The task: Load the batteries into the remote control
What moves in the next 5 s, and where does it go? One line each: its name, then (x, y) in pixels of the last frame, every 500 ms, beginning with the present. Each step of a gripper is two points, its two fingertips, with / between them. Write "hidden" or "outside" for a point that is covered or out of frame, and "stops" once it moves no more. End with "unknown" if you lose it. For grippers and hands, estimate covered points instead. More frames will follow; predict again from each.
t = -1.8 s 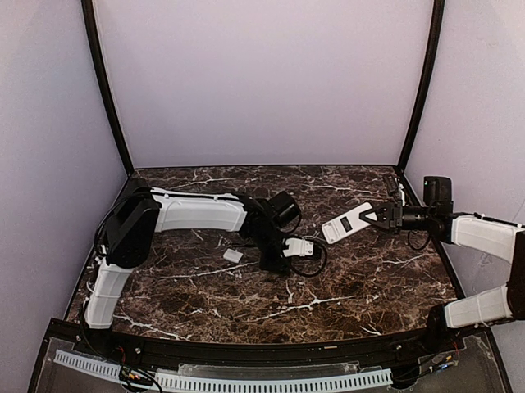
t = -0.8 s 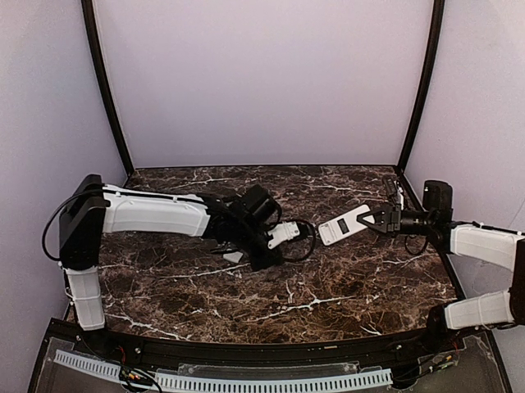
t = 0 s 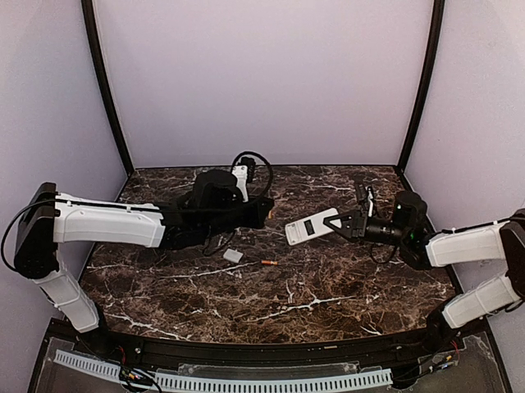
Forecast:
white remote control: (313, 226) (301, 215) (296, 214) (293, 210) (292, 208) (291, 206) (292, 207) (293, 217) (294, 227) (294, 231) (295, 233)
orange battery: (270, 214) (272, 221) (268, 213) (267, 209) (267, 210) (265, 206) (266, 209) (268, 223) (269, 235) (269, 239) (270, 241)
left gripper: (269, 217)/(270, 210) (270, 224)/(271, 218) (267, 216)/(268, 210) (266, 213)/(267, 206) (266, 213)/(267, 206) (267, 213)/(269, 203) (263, 215)/(270, 197) (260, 226)/(259, 211) (269, 243)/(262, 230) (278, 252)/(277, 234) (278, 253)/(278, 236)
right gripper: (323, 220)/(326, 223) (313, 210)/(316, 214) (308, 210)/(312, 213) (305, 207)/(309, 210) (304, 205)/(307, 208) (304, 203)/(307, 206) (304, 204)/(308, 207) (306, 211)/(309, 215) (306, 220)/(309, 224) (305, 224)/(308, 228) (305, 226)/(308, 230)

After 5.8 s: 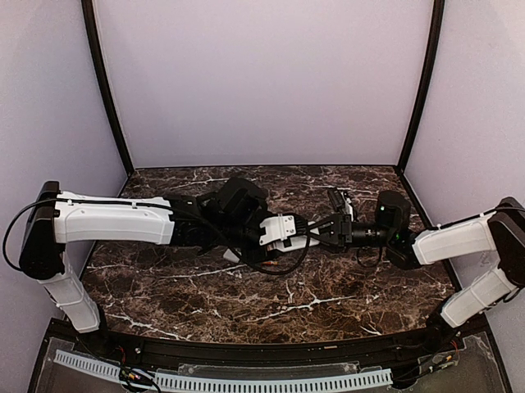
left gripper: (278, 254)/(280, 239) (278, 255)/(280, 241) (278, 256)/(280, 242) (276, 257)/(278, 241) (273, 248)/(273, 237) (269, 245)/(267, 238) (269, 249)/(268, 242) (270, 252)/(269, 245) stops
right gripper: (304, 230)/(308, 234) (300, 234)/(304, 238) (299, 237)/(302, 241) (299, 236)/(303, 240) (301, 237)/(305, 241) (303, 240)/(306, 244) (301, 241)/(304, 245) stops

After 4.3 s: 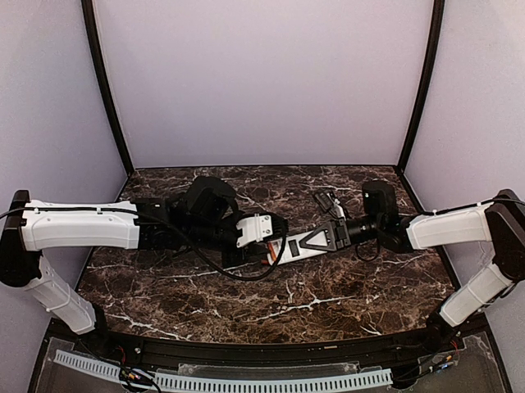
white remote control: (298, 247) (297, 247) (297, 247) (304, 244) (313, 239) (319, 245) (327, 250) (335, 254) (334, 261) (321, 272) (304, 289)
orange battery: (272, 251) (272, 254) (274, 254) (268, 274) (258, 302) (257, 305) hidden hidden (261, 309) (255, 303) (248, 273)
left gripper: (271, 251)/(270, 245) (271, 251)/(271, 245) (273, 250)/(273, 244) (261, 260)/(264, 254) (245, 274)/(252, 267) (244, 299)/(252, 291) (246, 310)/(254, 303) (250, 310)/(257, 305) (255, 313)/(259, 308) (249, 307)/(253, 301) (245, 277)/(246, 271)
right gripper: (299, 242)/(302, 246) (298, 243)/(301, 247) (299, 243)/(302, 247) (304, 240)/(308, 244) (312, 236)/(315, 240) (320, 241)/(323, 245) (327, 247)/(330, 251) (334, 251)/(337, 255) (333, 258)/(336, 262) (321, 269)/(324, 273) (303, 285)/(306, 289)

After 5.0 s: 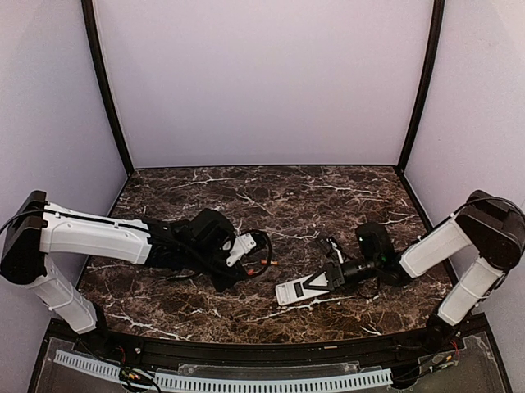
white remote control: (304, 289) (302, 297) (303, 301) (300, 303) (294, 302) (289, 300) (284, 298) stops
orange battery: (248, 273) (241, 268) hidden hidden hidden hidden (230, 246) (246, 265) (262, 273) (266, 276) (267, 279)
left gripper: (245, 277)/(246, 271) (239, 272)/(240, 266) (239, 267)/(239, 261) (239, 267)/(239, 261) (236, 262)/(236, 256) (232, 256)/(231, 249) (230, 252)/(229, 245) (245, 270)/(244, 264) (261, 279)/(260, 272) (267, 281)/(265, 275) (267, 284)/(266, 278)
right gripper: (303, 285)/(306, 289) (300, 290)/(306, 291) (305, 305)/(312, 293) (305, 313)/(316, 296) (296, 313)/(308, 297) (286, 310)/(300, 296) (278, 308)/(294, 295) (293, 314)/(308, 299) stops

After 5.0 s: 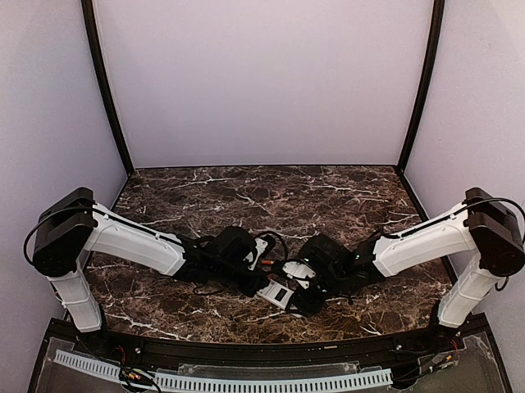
right gripper: (290, 313)/(305, 299) (290, 313)/(305, 299) (292, 314)/(306, 300) (293, 309)/(306, 296) (290, 282)/(296, 279) (283, 280)/(288, 275) (275, 278)/(279, 272) (269, 277)/(271, 270) stops

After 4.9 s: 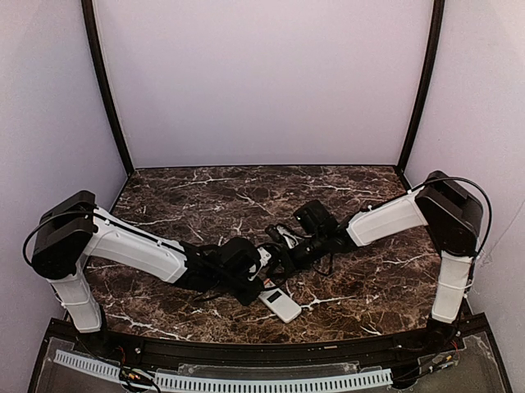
left gripper: (262, 289)/(262, 282) (262, 289)/(262, 282) (262, 289)/(262, 282) (262, 289)/(262, 282) (262, 289)/(262, 282) (263, 287)/(263, 280) (261, 280)/(265, 274) (256, 278)/(262, 272) (250, 279)/(258, 273) stops
right gripper: (267, 277)/(267, 270) (267, 277)/(267, 270) (266, 281)/(264, 273) (266, 282)/(262, 274) (269, 284)/(267, 277) (278, 286)/(278, 281) (286, 285)/(289, 280) (278, 299)/(296, 298) (275, 311)/(298, 309) (275, 312)/(297, 306) (279, 310)/(296, 300)

